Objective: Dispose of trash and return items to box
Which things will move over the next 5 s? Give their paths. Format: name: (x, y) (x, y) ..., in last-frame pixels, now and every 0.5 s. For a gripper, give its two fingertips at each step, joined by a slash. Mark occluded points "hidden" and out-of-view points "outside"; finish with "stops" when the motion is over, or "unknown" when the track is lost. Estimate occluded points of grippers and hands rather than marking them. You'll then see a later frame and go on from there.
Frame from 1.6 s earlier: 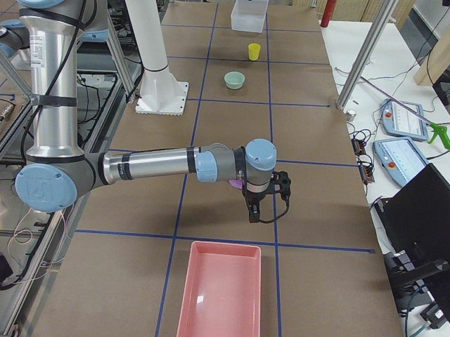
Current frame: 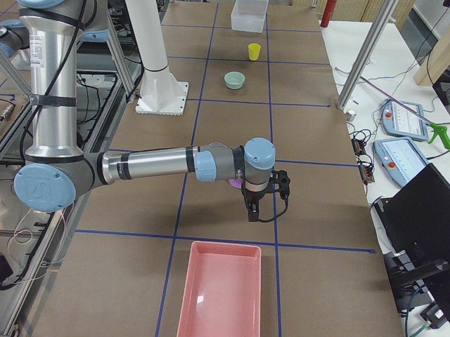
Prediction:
yellow cup: (254, 52) (254, 52) (254, 52) (254, 52) (254, 52) (254, 53) (260, 36) (261, 22) (262, 8) (260, 8) (259, 11)
robot's left gripper: outside/(252, 3) (258, 16)/(256, 21) (260, 32)/(259, 38) (258, 40)/(258, 47) (257, 46)/(257, 52) (255, 51)/(255, 52) (260, 37)/(260, 37) (264, 12)/(264, 12) (262, 6)/(262, 6) (259, 8)/(259, 8) (259, 15)/(259, 15)
robot's right gripper: (250, 195)/(252, 218) (250, 196)/(251, 219) (250, 196)/(251, 219) (250, 196)/(251, 219) (250, 196)/(251, 219) (250, 196)/(251, 219) (251, 194)/(253, 217) (251, 188)/(252, 210) (251, 183)/(252, 205) stops

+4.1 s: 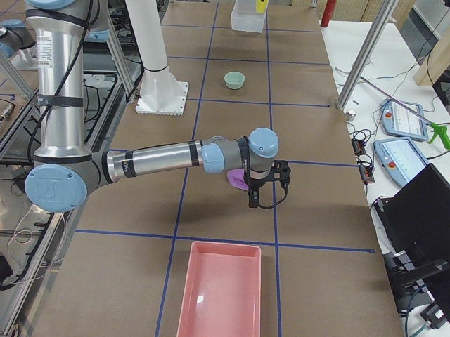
yellow cup: (262, 6) (260, 9) (259, 12) (258, 15) (257, 19) stops
robot's left gripper: (261, 6)/(261, 6) (259, 9)/(259, 9) (259, 15)/(259, 15) (257, 17)/(257, 18) (257, 18)/(257, 19) (259, 14)/(258, 17) (260, 7)/(259, 11) (252, 21)/(252, 25) (239, 45)/(239, 51) (233, 63)/(234, 70) (233, 71)/(234, 78)
robot's right gripper: (251, 183)/(252, 205) (251, 183)/(251, 204) (251, 183)/(251, 204) (251, 183)/(251, 204) (251, 183)/(251, 205) (251, 183)/(251, 205) (251, 183)/(251, 205) (251, 181)/(251, 202) (252, 177)/(252, 198) (252, 173)/(253, 193) (251, 171)/(252, 191)

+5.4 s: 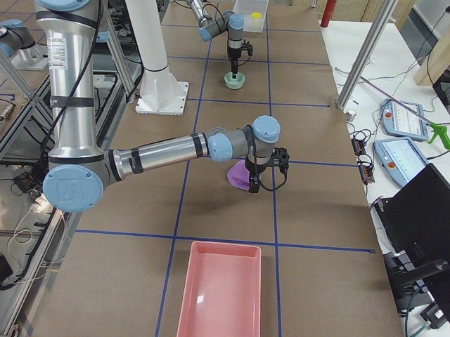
light green bowl: (234, 80) (237, 74) (241, 63) (245, 39) (249, 17) (249, 12) (249, 7) (249, 2) (248, 4) (250, 8) (253, 11)
purple cloth: (244, 176) (244, 176) (244, 176) (244, 176) (244, 175) (246, 171) (248, 167) (250, 163) (250, 172) (236, 214) (221, 262)
robot's left gripper: (233, 74)/(234, 80) (234, 77)/(234, 79) (241, 57)/(241, 58) (248, 26)/(248, 26) (251, 14)/(250, 14) (253, 9)/(253, 9) (255, 4)/(255, 4) (252, 2)/(252, 2) (250, 4)/(250, 4) (251, 6)/(251, 6) (259, 5)/(258, 7)
robot's right gripper: (251, 171)/(252, 191) (251, 171)/(252, 191) (250, 170)/(251, 190) (249, 158)/(250, 176) (247, 156)/(247, 173) (245, 162)/(245, 173) (248, 160)/(248, 161) (253, 152)/(252, 153) (253, 158)/(253, 158) (242, 195)/(242, 196) (227, 251)/(227, 253)

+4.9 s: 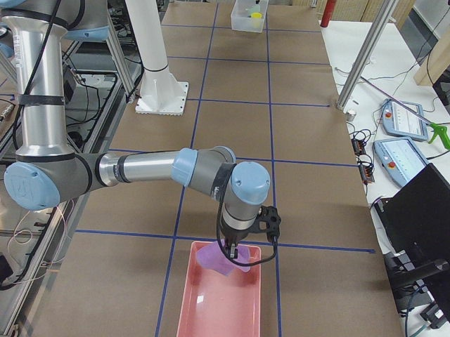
purple cloth: (222, 258) (212, 294) (208, 303) stops
robot's left gripper: (257, 6)/(256, 7) outside outside outside outside outside outside outside stops
robot's right gripper: (228, 245)/(228, 246) (217, 286)/(216, 288) (209, 300)/(209, 302) (221, 286)/(219, 312) (246, 257)/(246, 289) (255, 230)/(256, 259) (258, 214)/(261, 240) (258, 209)/(262, 234) (253, 208)/(258, 232) stops

